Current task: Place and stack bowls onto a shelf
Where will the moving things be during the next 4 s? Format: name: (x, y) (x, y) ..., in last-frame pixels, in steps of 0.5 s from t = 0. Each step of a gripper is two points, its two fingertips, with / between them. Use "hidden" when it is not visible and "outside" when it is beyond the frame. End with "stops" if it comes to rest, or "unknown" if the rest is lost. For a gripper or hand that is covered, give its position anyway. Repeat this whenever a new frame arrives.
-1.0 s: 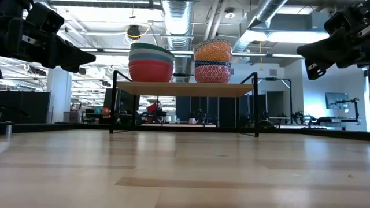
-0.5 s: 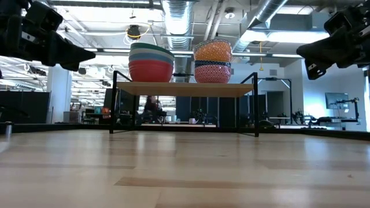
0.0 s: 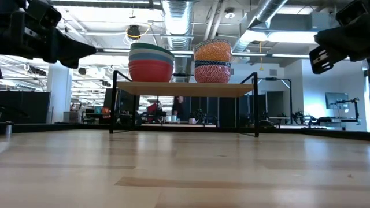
robot's right gripper: (317, 38)/(313, 41) (317, 71)/(313, 73) (317, 84)/(314, 86) stops

